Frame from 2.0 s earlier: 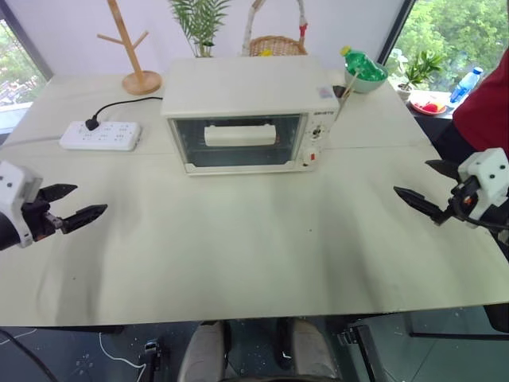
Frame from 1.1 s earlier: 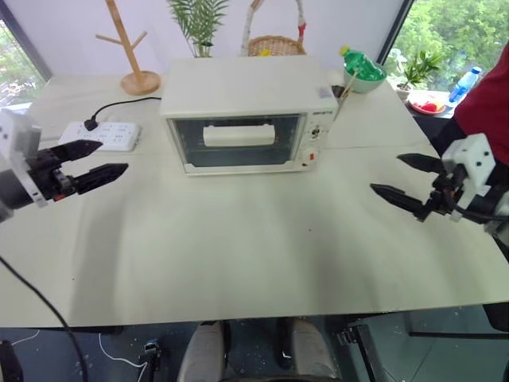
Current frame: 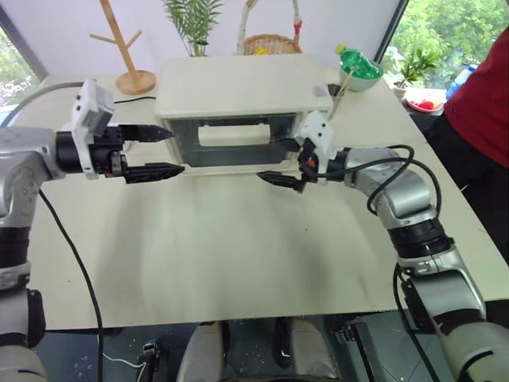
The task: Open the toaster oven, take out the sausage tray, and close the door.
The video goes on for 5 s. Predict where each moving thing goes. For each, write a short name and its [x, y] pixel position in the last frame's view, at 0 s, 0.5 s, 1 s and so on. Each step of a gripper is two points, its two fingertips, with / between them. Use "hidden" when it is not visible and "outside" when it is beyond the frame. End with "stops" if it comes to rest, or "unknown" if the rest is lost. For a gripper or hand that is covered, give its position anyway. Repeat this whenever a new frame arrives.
glass toaster oven door: [234, 143] [231, 144] [227, 156] [228, 166] [231, 165] [231, 175] [239, 188] [241, 197] [239, 199] [235, 199] [233, 199]
left gripper: [175, 135]/[185, 168] [173, 131]/[184, 165] [177, 110]/[192, 142] [188, 138]/[192, 142] [195, 149]/[199, 154] [202, 166]/[205, 169] [210, 185]/[213, 189] [210, 191]/[224, 214] [203, 187]/[217, 211] [188, 175]/[203, 200] [166, 164]/[185, 190]
right gripper: [270, 143]/[256, 174] [256, 138]/[242, 174] [254, 160]/[241, 196] [256, 173]/[241, 208] [266, 174]/[249, 208] [309, 187]/[292, 224] [311, 175]/[295, 213] [312, 166]/[296, 205] [309, 161]/[292, 199] [287, 149]/[273, 184] [243, 139]/[240, 164]

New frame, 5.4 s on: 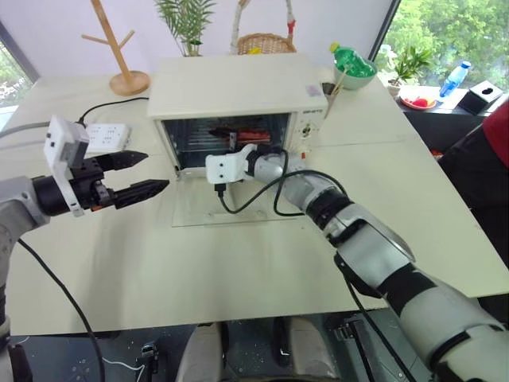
ridged metal tray: [228, 135] [222, 136] [222, 136] [224, 136] [229, 141] [237, 149] [248, 164] [252, 178] [253, 191] [252, 195] [247, 193]
red sausage: [247, 135] [240, 135] [240, 135] [242, 135] [249, 141] [260, 151] [278, 167] [283, 180] [283, 191] [282, 195] [278, 196]
left gripper: [149, 155]/[170, 181] [146, 146]/[169, 172] [150, 143]/[173, 169] [156, 139]/[179, 166] [174, 132]/[189, 160] [183, 131]/[195, 157] [183, 135]/[196, 159] [194, 156]/[201, 173] [216, 178]/[215, 185] [225, 189]/[222, 193] [224, 193]/[222, 197]
right gripper: [208, 131]/[213, 148] [208, 129]/[212, 150] [211, 143]/[212, 147] [212, 144]/[214, 148] [216, 150]/[218, 154] [226, 161]/[228, 166] [243, 182]/[246, 188] [249, 197]/[252, 202] [250, 209]/[253, 214] [251, 212]/[255, 221] [254, 206]/[257, 225]

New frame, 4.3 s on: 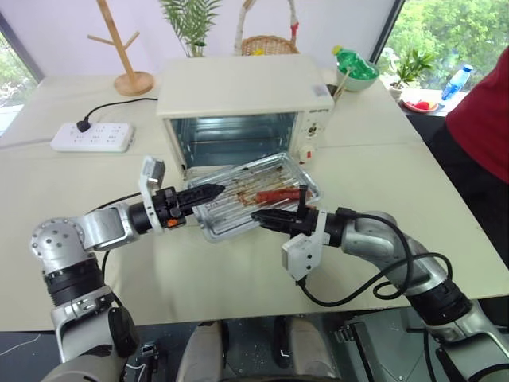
glass toaster oven door: [235, 198] [238, 198] [241, 198] [244, 197] [244, 185] [243, 164] [242, 142] stops
ridged metal tray: [254, 195] [249, 194] [233, 201] [179, 212] [139, 217] [124, 218] [108, 220] [169, 221] [216, 224] [254, 226] [254, 224]
red sausage: [283, 195] [280, 196] [269, 204] [224, 206] [190, 205] [176, 205] [161, 205] [214, 218] [253, 234] [284, 245] [283, 245]
left gripper: [226, 187]/[223, 191] [225, 192]/[222, 196] [212, 202]/[209, 206] [162, 220]/[161, 224] [124, 229]/[124, 233] [109, 231]/[109, 235] [94, 232]/[94, 237] [152, 224]/[151, 228] [198, 219]/[196, 222] [237, 210]/[232, 213] [181, 199]/[183, 219]
right gripper: [251, 214]/[254, 219] [253, 208]/[256, 223] [279, 204]/[278, 233] [323, 195]/[315, 219] [332, 189]/[324, 202] [318, 188]/[314, 196] [304, 186]/[303, 190] [322, 195]/[310, 212] [339, 205]/[320, 232] [352, 209]/[328, 244] [347, 206]/[329, 244]

